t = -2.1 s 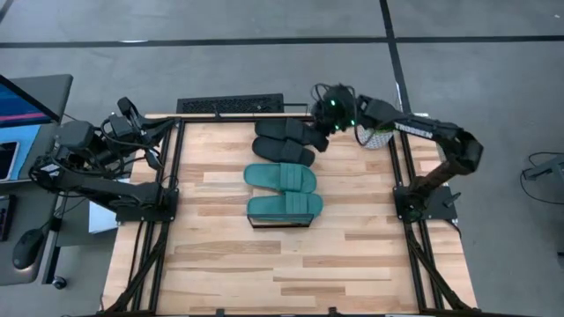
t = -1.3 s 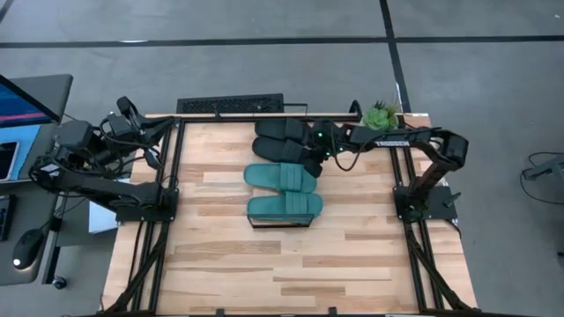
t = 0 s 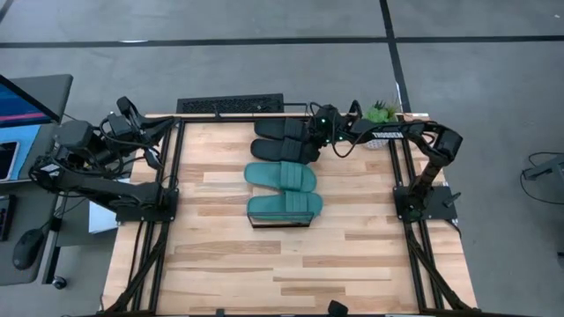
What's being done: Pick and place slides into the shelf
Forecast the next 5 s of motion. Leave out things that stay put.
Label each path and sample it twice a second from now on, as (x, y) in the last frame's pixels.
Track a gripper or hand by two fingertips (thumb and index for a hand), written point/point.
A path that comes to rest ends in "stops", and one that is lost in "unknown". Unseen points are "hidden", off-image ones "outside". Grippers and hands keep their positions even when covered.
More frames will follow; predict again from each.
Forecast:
robot's left gripper: (176, 118)/(176, 119) (176, 118)/(177, 119) (178, 121)/(178, 122) (180, 123)/(181, 124) (182, 126)/(182, 127) stops
robot's right gripper: (304, 141)/(304, 141) (313, 140)/(313, 140) (309, 169)/(309, 169) (304, 173)/(304, 173) (303, 182)/(303, 182) (299, 182)/(299, 182) (302, 191)/(302, 191) (302, 192)/(302, 192) (299, 181)/(299, 181) (300, 190)/(300, 190) (302, 181)/(302, 181)

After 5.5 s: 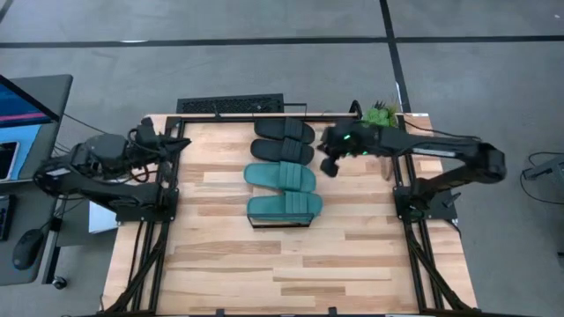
robot's left gripper: (192, 140)/(192, 141) (212, 156)/(212, 157) (227, 158)/(227, 158) (241, 157)/(241, 157) (246, 160)/(246, 160) (249, 162)/(249, 162) (251, 170)/(251, 170) (249, 164)/(249, 164) (230, 135)/(231, 136) (214, 158)/(214, 160) (205, 171)/(205, 172)
robot's right gripper: (315, 151)/(315, 151) (329, 134)/(329, 134) (331, 136)/(331, 136) (340, 138)/(340, 138) (343, 137)/(343, 137) (343, 137)/(343, 137) (342, 140)/(342, 140) (343, 138)/(343, 138) (331, 136)/(331, 136) (335, 154)/(335, 154) (341, 168)/(341, 168)

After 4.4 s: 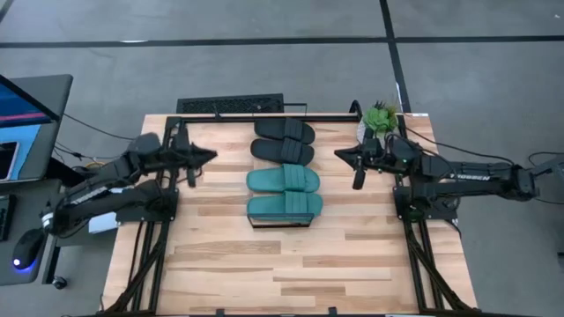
human hand: outside outside outside outside outside outside outside outside (1, 259)/(13, 247) (6, 253)/(21, 238) (6, 253)/(21, 238)
robot's left gripper: (217, 151)/(217, 153) (204, 168)/(204, 170) (211, 172)/(211, 173) (217, 180)/(217, 182) (217, 174)/(218, 175) stops
robot's right gripper: (333, 152)/(333, 152) (340, 165)/(340, 165) (343, 179)/(343, 179) (347, 191)/(347, 191) stops

